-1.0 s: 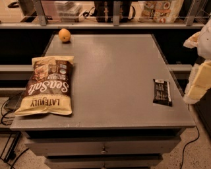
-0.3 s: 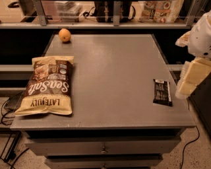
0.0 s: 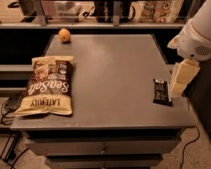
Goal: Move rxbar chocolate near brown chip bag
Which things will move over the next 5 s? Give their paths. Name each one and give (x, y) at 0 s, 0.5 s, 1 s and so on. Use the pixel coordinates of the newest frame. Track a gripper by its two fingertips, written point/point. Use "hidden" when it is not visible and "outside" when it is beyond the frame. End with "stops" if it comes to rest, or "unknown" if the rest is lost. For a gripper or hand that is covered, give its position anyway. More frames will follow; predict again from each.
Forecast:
black rxbar chocolate bar: (162, 92) (162, 92) (162, 92) (162, 92) (162, 92) (161, 94) (162, 95) (159, 88) (149, 64) (138, 51) (130, 56)
robot gripper with yellow fingers: (173, 96)/(172, 84) (170, 99)/(169, 84) (167, 102)/(167, 86) (165, 107)/(165, 88) (163, 111)/(163, 90) (163, 107)/(163, 89) (164, 105)/(164, 93) (161, 98)/(160, 86) (152, 75)/(151, 63) (141, 63)/(140, 51) (134, 68)/(133, 55)

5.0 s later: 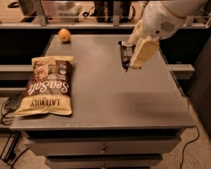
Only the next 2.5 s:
black rxbar chocolate bar: (130, 56) (108, 64) (90, 72) (76, 79) (73, 80) (73, 80)
robot gripper with yellow fingers: (134, 68)/(133, 55) (112, 76)/(111, 64) (92, 84)/(92, 72) (76, 90)/(77, 79) (73, 90)/(74, 80) (72, 89)/(74, 80)

